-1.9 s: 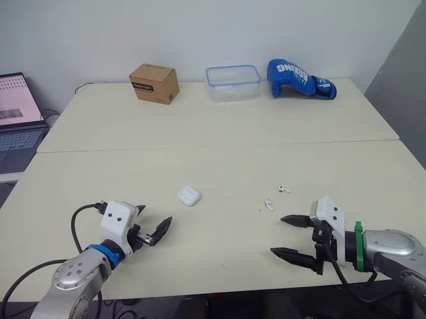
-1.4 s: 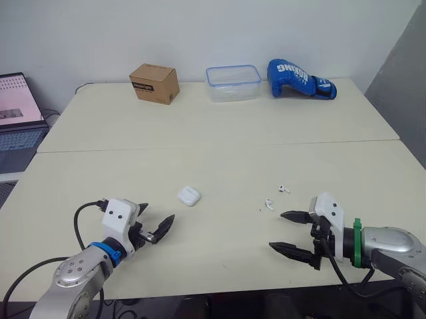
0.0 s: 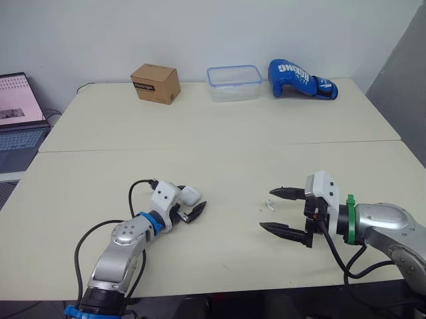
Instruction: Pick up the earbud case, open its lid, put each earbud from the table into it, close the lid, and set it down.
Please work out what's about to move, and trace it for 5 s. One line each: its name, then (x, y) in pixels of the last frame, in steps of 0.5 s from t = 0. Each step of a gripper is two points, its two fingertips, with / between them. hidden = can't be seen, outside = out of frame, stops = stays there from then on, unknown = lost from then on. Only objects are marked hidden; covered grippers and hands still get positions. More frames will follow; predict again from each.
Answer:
white earbud case: (189, 196) (190, 197) (190, 198) (191, 199) (191, 194) (196, 174) (221, 169) (236, 167) (240, 166) (240, 166) (241, 173)
left gripper: (186, 186)/(207, 201) (186, 188)/(206, 202) (186, 190)/(204, 202) (186, 192)/(203, 203) (186, 186)/(203, 198) (193, 162)/(208, 181) (224, 155)/(232, 181) (242, 151)/(244, 182) (245, 151)/(246, 183) (246, 151)/(247, 183) (237, 156)/(240, 187)
right gripper: (269, 192)/(260, 223) (269, 189)/(258, 220) (268, 187)/(257, 217) (268, 184)/(256, 213) (268, 181)/(256, 210) (263, 173)/(252, 195) (245, 172)/(239, 178) (234, 173)/(228, 174) (232, 174)/(225, 175) (232, 174)/(228, 175) (235, 180)/(232, 184)

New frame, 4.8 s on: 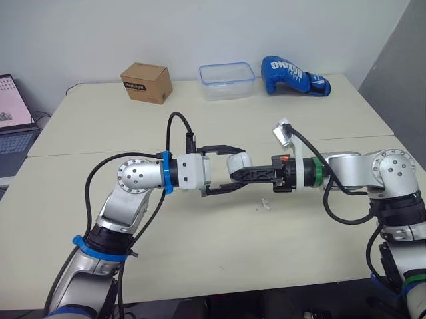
white earbud case: (240, 167) (243, 183) (244, 193) (237, 193) (232, 192) (230, 192) (232, 192) (230, 186) (226, 182) stops
left gripper: (246, 151)/(248, 183) (223, 163)/(228, 193) (222, 175)/(225, 200) (228, 180)/(230, 201) (228, 183)/(230, 200) (226, 185)/(229, 199) (228, 185)/(231, 199) (227, 180)/(231, 194) (223, 179)/(228, 191) stops
right gripper: (233, 174)/(230, 176) (239, 188)/(235, 195) (243, 193)/(239, 204) (238, 190)/(234, 203) (233, 189)/(230, 202) (232, 189)/(228, 203) (230, 187)/(225, 207) (238, 181)/(232, 204) (240, 173)/(234, 192) (235, 168)/(228, 186) (231, 169)/(224, 187)

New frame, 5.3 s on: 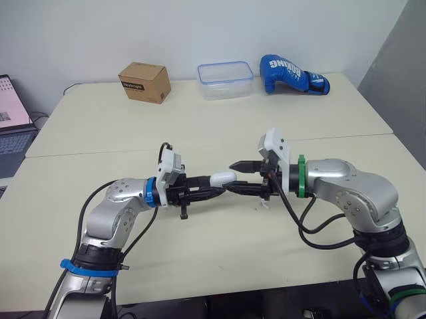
white earbud case: (223, 180) (224, 183) (214, 171) (214, 168) (213, 169) (213, 170) (213, 171) (213, 174) (213, 174) (217, 173) (221, 172)
white earbud: (265, 203) (265, 203) (265, 203) (265, 203) (270, 203) hidden (279, 203) (292, 213) (292, 217) (292, 217) hidden
left gripper: (222, 179)/(226, 190) (223, 184)/(227, 195) (213, 172)/(218, 181) (213, 169)/(218, 179) (212, 170)/(217, 181) (212, 172)/(216, 182) (212, 173)/(216, 183) (212, 176)/(217, 186) (212, 176)/(216, 187) (216, 174)/(221, 185) (220, 174)/(224, 184)
right gripper: (229, 167)/(222, 185) (231, 160)/(223, 177) (256, 169)/(249, 187) (260, 189)/(250, 204) (263, 194)/(255, 207) (265, 198)/(260, 206) (277, 201)/(275, 208) (287, 210)/(289, 219) (286, 212)/(292, 230) (291, 209)/(300, 227) (290, 210)/(298, 228)

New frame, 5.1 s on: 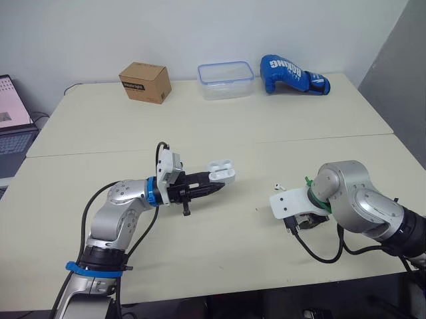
white earbud case: (222, 172) (225, 173) (226, 173) (226, 173) (223, 172) (215, 168) (217, 163) (219, 158) (221, 156) (226, 154) (226, 153)
white earbud: hidden hidden hidden hidden hidden (257, 188) (241, 164) (227, 146) (222, 147) (219, 148) (220, 154)
left gripper: (220, 173)/(225, 184) (224, 175)/(228, 185) (224, 174)/(229, 184) (224, 174)/(229, 184) (222, 173)/(227, 183) (214, 169)/(219, 179) (216, 163)/(221, 173) (218, 158)/(223, 168) (220, 156)/(225, 165) (224, 154)/(229, 164) (224, 154)/(230, 163)
right gripper: (290, 211)/(298, 229) (289, 211)/(295, 229) (290, 215)/(293, 225) (291, 216)/(293, 222) (286, 209)/(287, 216) (256, 185)/(253, 192) (241, 161)/(236, 167) (228, 142)/(221, 148) (223, 143)/(216, 148) (220, 144)/(213, 148) (224, 142)/(207, 152)

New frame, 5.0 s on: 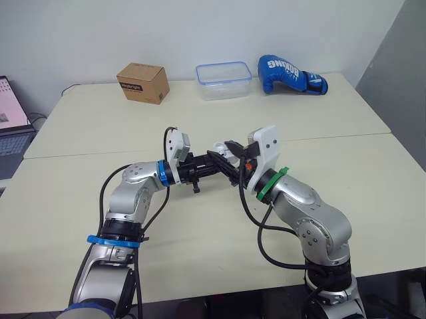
white earbud case: (226, 153) (226, 153) (224, 158) stops
white earbud: (220, 154) (220, 155) (218, 160) stops
white earbud: hidden (279, 187) (277, 187) (278, 187) (278, 187) (278, 187) (278, 187) (278, 187) (287, 195) (296, 203) (300, 207)
left gripper: (224, 154)/(230, 163) (224, 154)/(230, 163) (223, 159)/(228, 169) stops
right gripper: (224, 142)/(207, 152) (236, 138)/(224, 156) (287, 156)/(283, 176) (281, 173)/(278, 189) (277, 178)/(275, 194) (278, 180)/(276, 193) (278, 181)/(275, 193) (277, 184)/(275, 190) (284, 190)/(285, 200) (291, 196)/(294, 211) (294, 199)/(298, 215)

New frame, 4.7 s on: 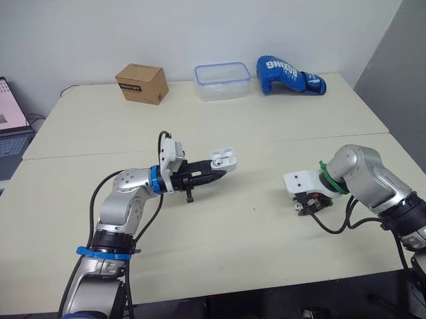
white earbud: (300, 207) (300, 207) (300, 207) (300, 207) (300, 207) (300, 207) (300, 207) hidden hidden (256, 160) (237, 140)
right gripper: (294, 199)/(298, 215) (294, 199)/(297, 215) (295, 200)/(297, 216) (295, 200)/(296, 217) (295, 201)/(295, 216) (296, 202)/(295, 215) (296, 202)/(294, 213) (294, 200)/(293, 209) (293, 198)/(292, 205) (254, 159)/(250, 164) (236, 136)/(231, 141)

